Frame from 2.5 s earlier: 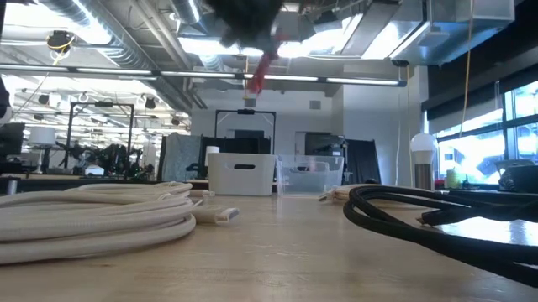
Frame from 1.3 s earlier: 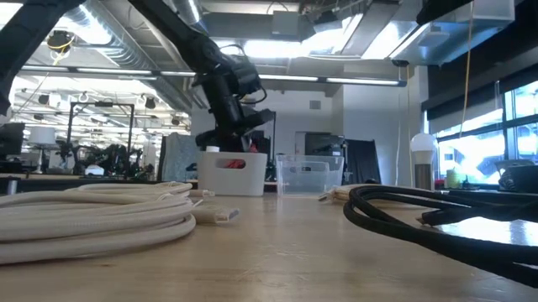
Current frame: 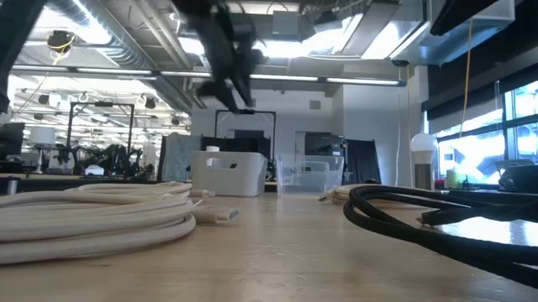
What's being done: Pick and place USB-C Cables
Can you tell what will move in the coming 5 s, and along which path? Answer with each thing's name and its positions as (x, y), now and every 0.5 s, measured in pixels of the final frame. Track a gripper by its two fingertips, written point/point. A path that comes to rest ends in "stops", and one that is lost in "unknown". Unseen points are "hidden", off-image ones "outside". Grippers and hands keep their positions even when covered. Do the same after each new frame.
clear plastic bin: (309, 176) (309, 176) (309, 176) (309, 176) (309, 176) (298, 176) stops
white coiled cable: (370, 196) (370, 196) (370, 196) (370, 196) (370, 196) (370, 126) (351, 120) (332, 114) (314, 107) (300, 133) (286, 159)
robot's left gripper: (239, 114)/(250, 106) (221, 35)/(228, 23) (222, 10)/outside (223, 11)/outside (225, 10)/outside (225, 10)/outside (227, 13)/(231, 3) (227, 19)/(230, 12) (236, 14)/(241, 9) stops
robot's right gripper: (438, 35)/(433, 34) (441, 75)/(419, 80) (404, 133)/(392, 138) (409, 194)/(396, 194) (397, 210)/(388, 207) (357, 127)/(357, 127) (300, 29)/(300, 31) (280, 39)/(280, 42) (301, 88)/(301, 91) (272, 122)/(273, 124) (270, 149)/(270, 151)

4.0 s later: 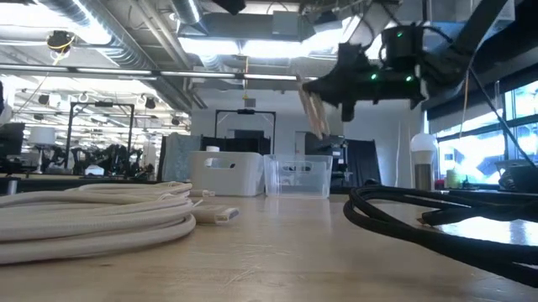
white coiled cable: (314, 107) (300, 133) (286, 159) (288, 168) (295, 175) stops
white coiled cable: (134, 195) (134, 195) (134, 195) (134, 195) (134, 195) (134, 195) (134, 195) (134, 195) (134, 195) (145, 179) (197, 98)
robot's left gripper: (236, 14)/(241, 9) (239, 14)/(244, 8) (239, 14)/(244, 8) (239, 14)/(245, 8) (239, 15)/(244, 8) (218, 25)/(221, 10) (167, 51)/(165, 37) (143, 146)/(138, 145) (141, 155)/(143, 156) (113, 199)/(116, 201) (137, 176)/(137, 176)
robot's right gripper: (301, 88)/(301, 91) (272, 122)/(273, 124) (270, 149)/(270, 151) (269, 139)/(272, 149) (279, 72)/(275, 83) outside outside outside outside outside outside

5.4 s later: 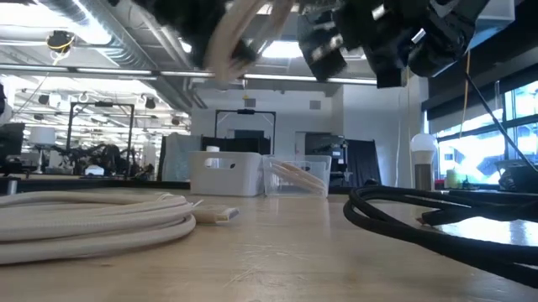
white coiled cable: (250, 27) (225, 7) (261, 3) (300, 5) (316, 13) (327, 22) (339, 32) (317, 99) (298, 154) (297, 167) (296, 167)
robot's left gripper: (252, 65)/(252, 63) (234, 1)/outside (267, 1)/outside (303, 12)/(303, 10) (318, 16)/(319, 15) (315, 15)/(317, 8) (282, 5)/outside outside (271, 9)/outside stops
robot's right gripper: outside (314, 19)/(308, 26) outside outside outside outside (325, 27)/(324, 29) (299, 89)/(299, 91) (280, 144)/(280, 146) (281, 165)/(282, 169) (286, 143)/(288, 150)

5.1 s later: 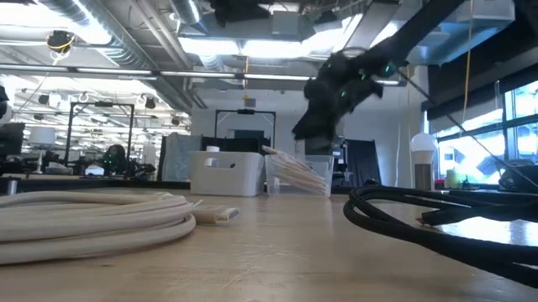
white coiled cable: (91, 226) (91, 226) (91, 226) (91, 226) (91, 226) (102, 206) (168, 102) (260, 8) (293, 4) stops
robot's left gripper: (271, 13)/(274, 0) (206, 74)/(204, 54) (160, 126)/(157, 104) (108, 189)/(99, 175) (95, 207)/(78, 200) (96, 226)/(87, 229) (190, 126)/(189, 124) outside outside outside outside
robot's right gripper: (293, 132)/(294, 139) (401, 101)/(395, 113) (437, 48)/(422, 65) outside outside outside outside outside outside outside outside

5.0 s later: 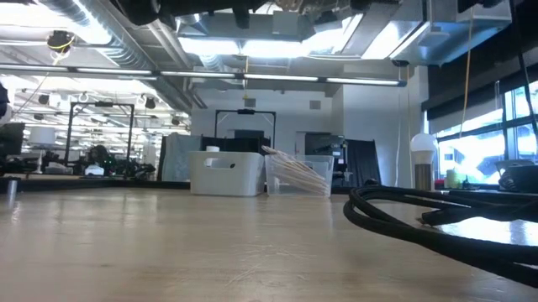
clear plastic bin: (299, 176) (299, 176) (299, 176) (299, 176) (299, 176) (299, 176) (300, 176) (302, 176) (304, 176) (318, 176) (330, 176)
white coiled cable: (300, 181) (300, 181) (300, 181) (300, 181) (300, 181) (300, 181) (301, 181) (303, 182) (305, 182) (316, 182) (324, 182)
white coiled cable: (296, 167) (296, 167) (296, 167) (296, 167) (296, 167) (296, 167) (297, 168) (299, 169) (301, 170) (312, 171) (321, 171)
white coiled cable: (296, 2) (292, 2) (291, 2) (326, 8) (331, 61) (310, 117) (300, 146) (305, 152) (309, 157) (316, 160) (322, 163)
robot's left gripper: outside outside outside (291, 2)/outside (289, 4)/outside (289, 3)/outside (289, 2)/outside outside outside stops
robot's right gripper: outside outside outside outside (322, 51)/(322, 51) (285, 107)/(286, 108) (282, 149)/(282, 150) (280, 157)/(284, 159) (287, 138)/(294, 143) (299, 152)/(307, 155) (306, 160)/(314, 159)

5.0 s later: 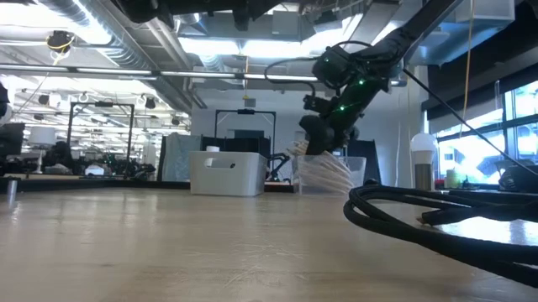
black coiled cable: (461, 228) (461, 228) (461, 228) (461, 228) (461, 228) (461, 228) (463, 229) (471, 215) (425, 118) (375, 49) (347, 71)
robot's left gripper: outside outside outside (292, 9)/outside (292, 9)/outside (292, 10)/outside (292, 10)/outside (292, 12)/outside (292, 17)/(296, 1) (292, 16)/outside (294, 13)/outside
robot's right gripper: (306, 160)/(314, 159) (309, 162)/(317, 159) (321, 127)/(327, 127) (400, 67)/(391, 84) (462, 37)/(436, 69) (471, 162)/(438, 171) (435, 203)/(413, 203) (410, 211)/(408, 210) (415, 109)/(415, 108) (377, 47)/(377, 47) (348, 77)/(349, 77)

